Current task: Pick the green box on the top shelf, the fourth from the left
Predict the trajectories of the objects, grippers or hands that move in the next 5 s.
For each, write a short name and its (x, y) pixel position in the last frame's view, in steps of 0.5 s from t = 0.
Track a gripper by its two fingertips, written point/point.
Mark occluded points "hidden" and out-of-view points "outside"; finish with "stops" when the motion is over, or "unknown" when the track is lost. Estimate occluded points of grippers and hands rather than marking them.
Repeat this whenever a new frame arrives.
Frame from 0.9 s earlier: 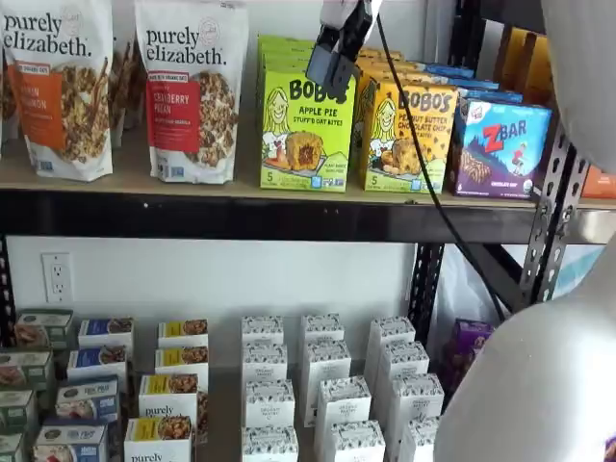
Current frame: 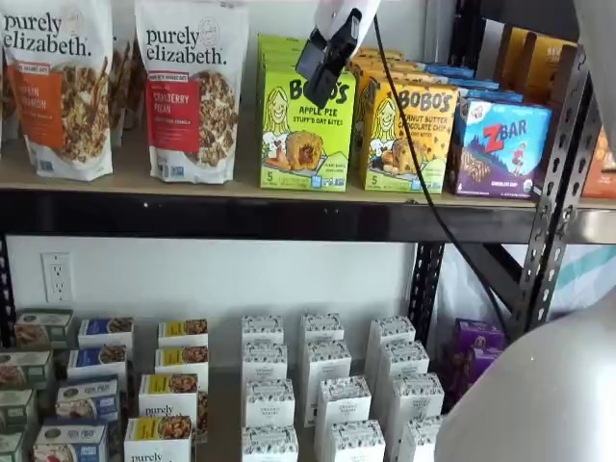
robot gripper: (314, 102)/(303, 73) (312, 100)/(301, 71) (310, 99)/(300, 68) (307, 96)/(298, 65) (302, 87)/(295, 56) (297, 79)/(291, 47) (296, 74)/(292, 42) (299, 79)/(294, 48) (304, 83)/(297, 54) (307, 89)/(299, 60) (309, 97)/(301, 66)

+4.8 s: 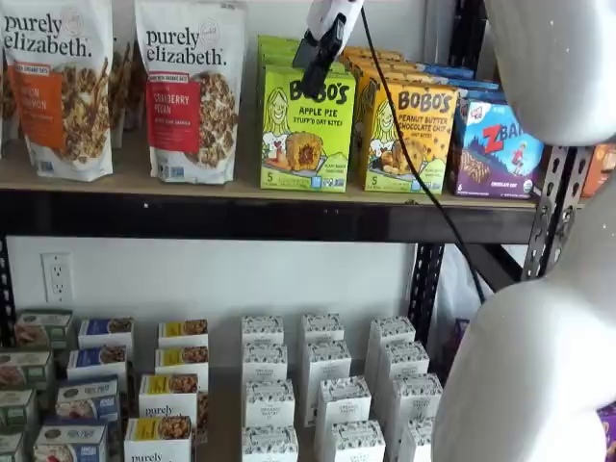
robot gripper: (309, 93)/(300, 64) (310, 101)/(302, 69) (309, 105)/(302, 73) (309, 109)/(303, 76) (308, 113)/(303, 78) (308, 116)/(303, 81) (308, 117)/(304, 86) (308, 118)/(305, 95) (307, 115)/(304, 93) (306, 113)/(303, 91) (305, 108)/(303, 87)

